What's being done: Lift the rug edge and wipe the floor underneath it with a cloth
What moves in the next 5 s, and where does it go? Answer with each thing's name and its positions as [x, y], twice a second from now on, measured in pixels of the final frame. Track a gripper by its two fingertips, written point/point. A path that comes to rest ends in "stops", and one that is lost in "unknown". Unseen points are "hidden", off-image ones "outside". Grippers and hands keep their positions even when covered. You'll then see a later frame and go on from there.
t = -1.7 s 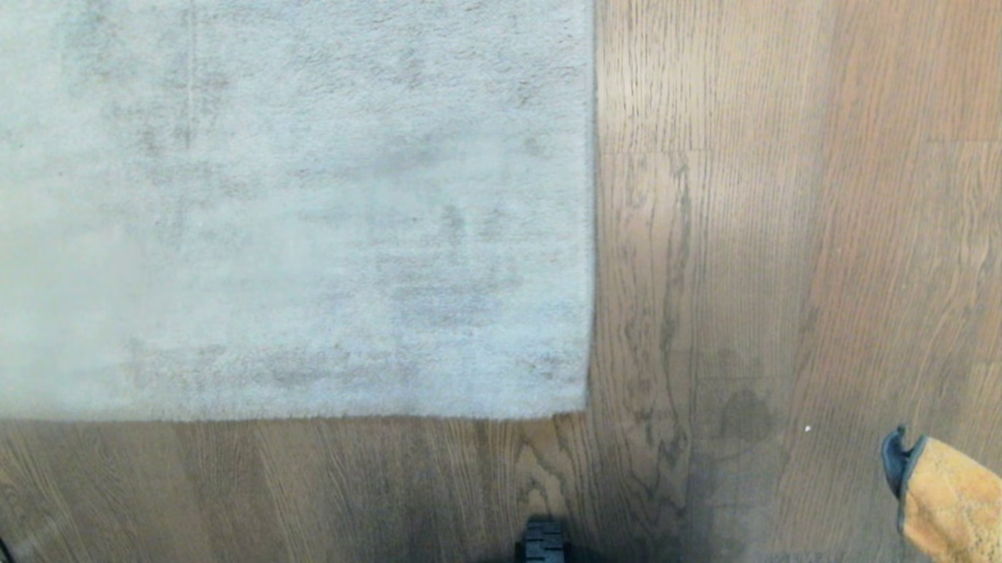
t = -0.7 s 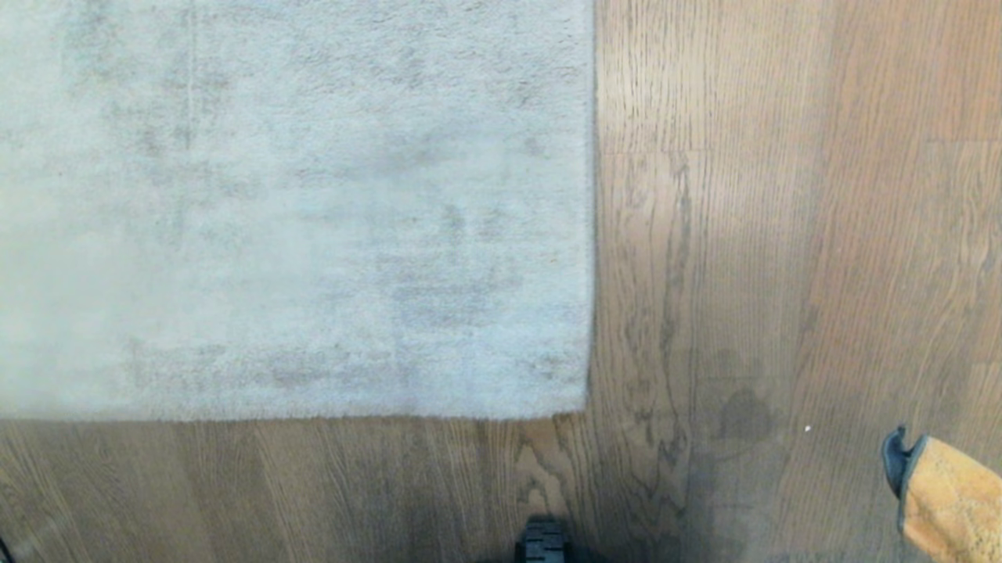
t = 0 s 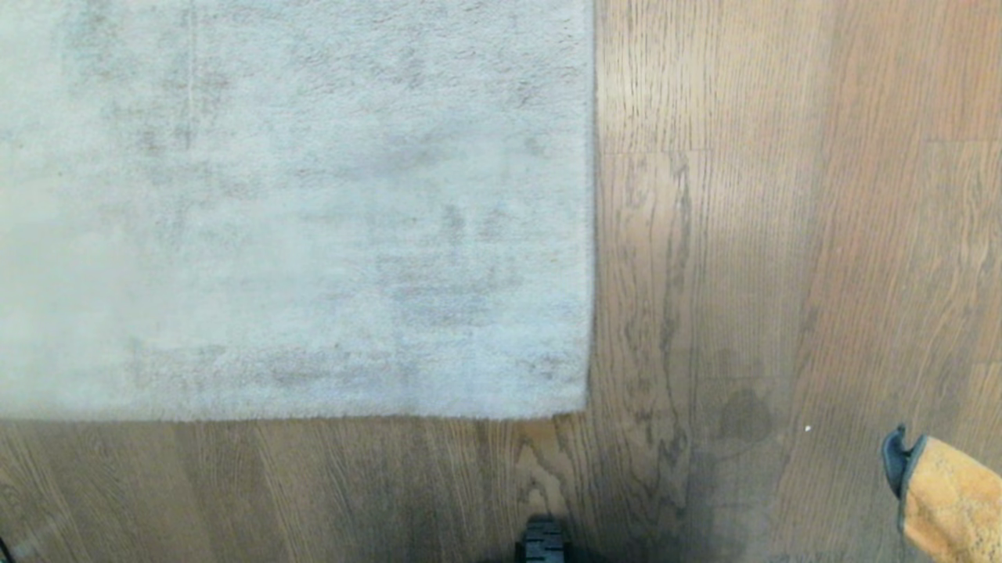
orange cleaning cloth: [983, 524] [983, 524] [983, 524] [986, 524] [982, 524] [981, 524] [980, 524] [981, 523] [982, 521] [985, 510] [987, 488]

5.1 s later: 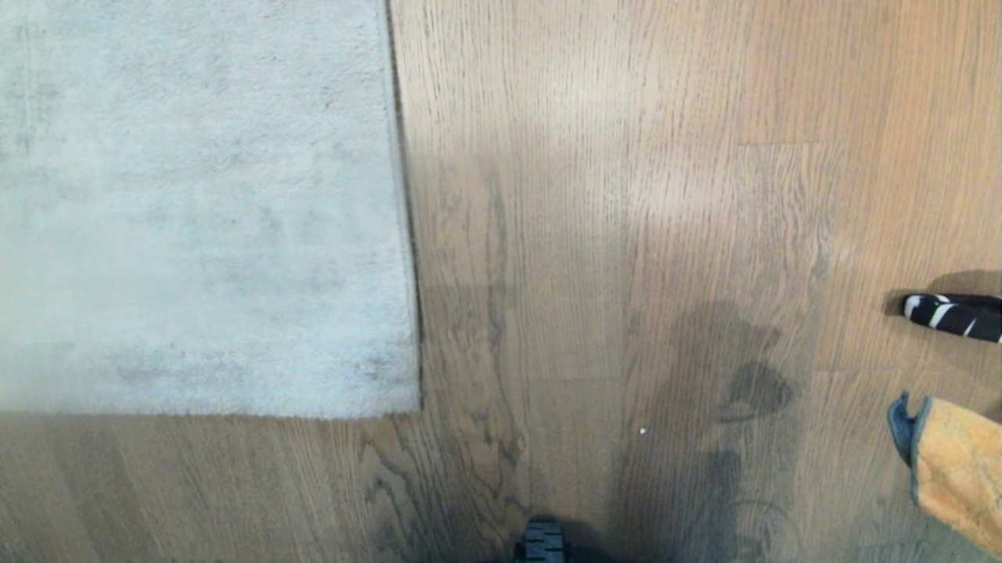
orange cleaning cloth: [988, 485] [916, 397] [864, 287] [869, 243] [895, 222] stops
robot's right gripper: outside [896, 420]/[904, 418] [836, 283]/[843, 283] [877, 235]/[884, 234] [895, 217]/[927, 214] [880, 228]/[958, 221] [901, 314]/outside [930, 402]/outside [968, 457]/[971, 456] [982, 551]/[985, 551] outside

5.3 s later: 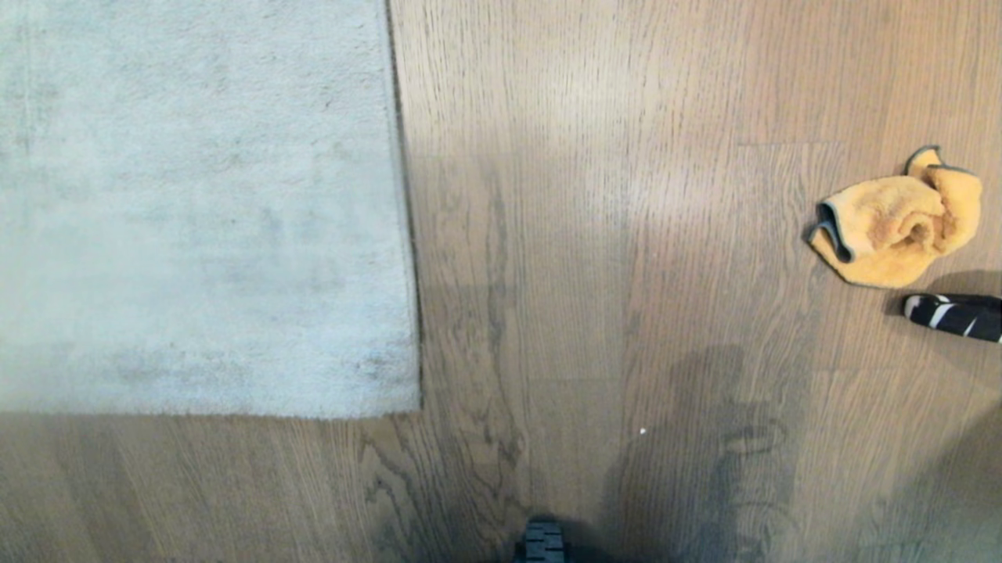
orange cleaning cloth: [897, 221] [897, 221] [897, 221] [897, 221] [897, 221] [897, 221] [897, 221] [897, 221] [896, 221] [894, 222] [871, 233]

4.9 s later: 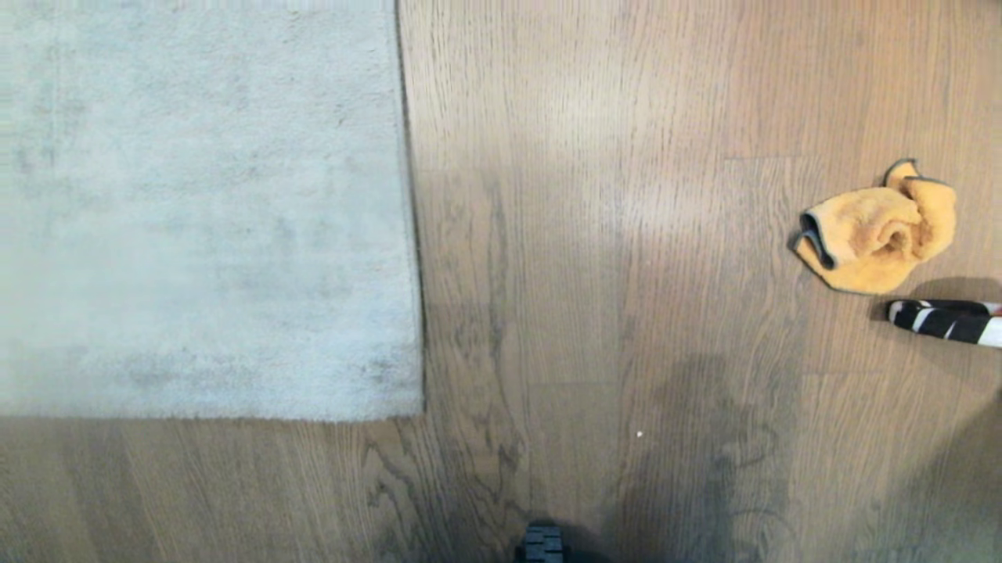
orange cleaning cloth: [877, 230] [835, 253] [805, 275] [781, 296] [761, 317] [746, 338] [736, 359] [725, 380] [717, 401] [711, 423] [706, 442]

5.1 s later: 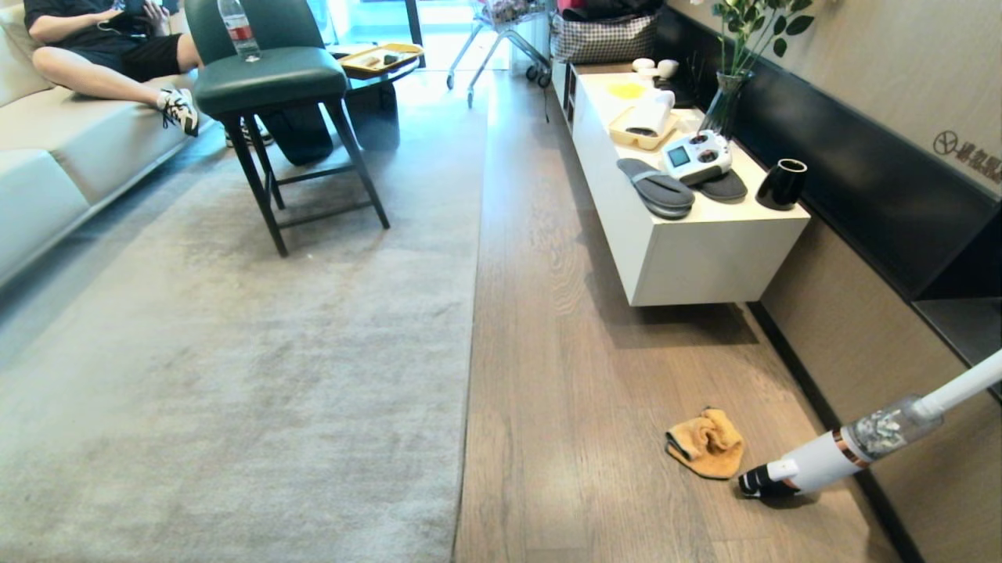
orange cleaning cloth: [706, 444] [705, 447] [705, 447] [705, 447] [704, 448] [700, 453] [691, 466] [683, 477] [677, 487] [672, 493] [667, 500]

